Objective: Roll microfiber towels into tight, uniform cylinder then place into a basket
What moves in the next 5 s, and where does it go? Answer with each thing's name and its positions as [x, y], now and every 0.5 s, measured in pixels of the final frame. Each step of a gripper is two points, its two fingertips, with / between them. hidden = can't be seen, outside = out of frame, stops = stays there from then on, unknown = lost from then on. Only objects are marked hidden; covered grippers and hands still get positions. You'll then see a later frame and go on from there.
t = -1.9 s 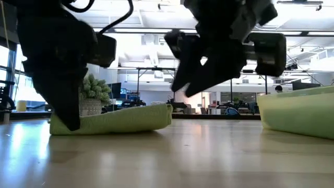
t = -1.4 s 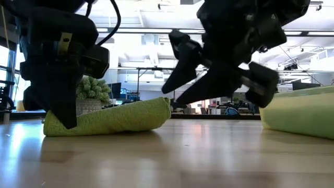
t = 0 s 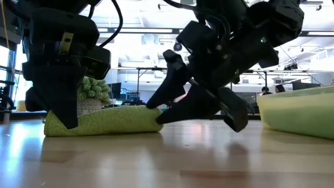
green microfiber towel: [104, 121] [101, 122] [101, 120] [106, 121] [112, 122] [114, 122] [114, 124] [115, 123] [117, 119] [131, 120] [135, 121]
robot's left gripper: [67, 124]/[67, 124] [66, 120]/[66, 117] [58, 92]/[57, 81] [84, 86]/[77, 82] [78, 127]/[71, 131] [68, 134]/[64, 134] [74, 135]/[70, 132] [74, 117]/[70, 111] [84, 88]/[75, 83] [109, 91]/[105, 92] [104, 123]/[102, 124]
robot's right gripper: [157, 120]/[148, 107] [152, 135]/[147, 125] [157, 141]/[157, 141] [157, 129]/[157, 129] [157, 122]/[156, 124] [178, 89]/[166, 91] [164, 116]/[154, 110] [167, 138]/[158, 132] [166, 134]/[165, 134] [174, 127]/[174, 128] [179, 116]/[176, 122]

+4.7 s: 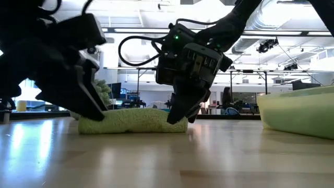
green microfiber towel: [134, 121] [136, 121] [137, 121] [137, 121] [137, 121] [135, 122] [133, 119] [139, 119] [147, 120] [153, 121] [155, 122]
robot's left gripper: [109, 107]/[105, 110] [103, 126]/[102, 126] [104, 130]/[104, 129] [103, 131]/[103, 129] [103, 131]/[103, 130] [104, 128]/[104, 127] [98, 83]/[96, 79] [117, 79]/[116, 77] [117, 124]/[119, 124] [118, 132]/[121, 129] [123, 129]/[125, 125]
robot's right gripper: [174, 127]/[174, 128] [198, 95]/[190, 103] [176, 107]/[165, 101] [182, 123]/[174, 116] [181, 106]/[173, 100] [181, 132]/[176, 124] [186, 138]/[185, 138] [182, 123]/[182, 123] [187, 121]/[186, 123] [191, 105]/[181, 101] [184, 124]/[176, 115]

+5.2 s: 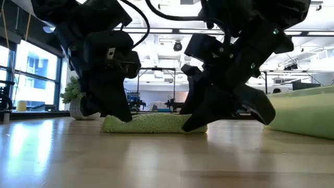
green microfiber towel: [155, 123] [155, 121] [160, 119] [164, 118] [168, 118] [167, 120] [168, 121] [174, 119] [212, 99] [275, 77] [307, 81]
robot's left gripper: [126, 120]/[128, 116] [132, 81]/[131, 79] [144, 107]/[145, 110] [148, 125]/[151, 125] [147, 128]/[152, 123] [151, 126]/[154, 121] [154, 114]/[156, 109] [131, 80]/[132, 74] [124, 59]/[125, 52] [135, 66]/[137, 63] [136, 65]/[139, 62]
robot's right gripper: [185, 129]/[180, 123] [183, 125]/[183, 125] [181, 129]/[181, 130] [184, 122]/[183, 125] [189, 86]/[180, 86] [177, 113]/[173, 107] [184, 133]/[183, 129] [188, 136]/[188, 135] [220, 98]/[220, 98] [284, 77]/[284, 77] outside

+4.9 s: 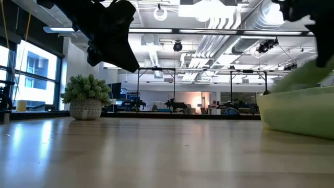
green microfiber towel: [305, 79] [315, 91] hidden hidden hidden hidden hidden hidden hidden hidden hidden
robot's left gripper: [136, 65]/[139, 62] [136, 65]/[138, 62] [135, 65]/[137, 62] [134, 65]/[136, 62] [128, 26]/[128, 20] outside outside [111, 5]/outside [129, 20]/[130, 15] [126, 51]/[128, 49] [99, 63]/[100, 60]
robot's right gripper: [322, 64]/[322, 64] outside outside outside [312, 19]/[307, 23] [283, 29]/[281, 37] [271, 36]/[266, 49] [271, 32]/[263, 45] [258, 43]/[256, 52] [256, 52]/[258, 59] [255, 53]/[258, 59]

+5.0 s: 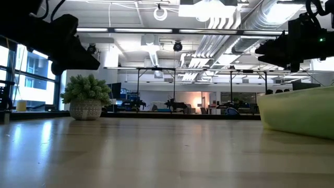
robot's left gripper: [99, 63]/[100, 60] [93, 58]/[93, 54] [83, 60]/[85, 58] [82, 51]/[84, 47] [81, 51]/[83, 48] [77, 54]/[80, 51] [72, 56]/[75, 54] stops
robot's right gripper: [255, 53]/[258, 59] [255, 52]/[258, 59] [255, 52]/[258, 59] [255, 53]/[258, 59] [256, 51]/[258, 58] [260, 60]/[267, 65] [272, 65]/[282, 68] stops

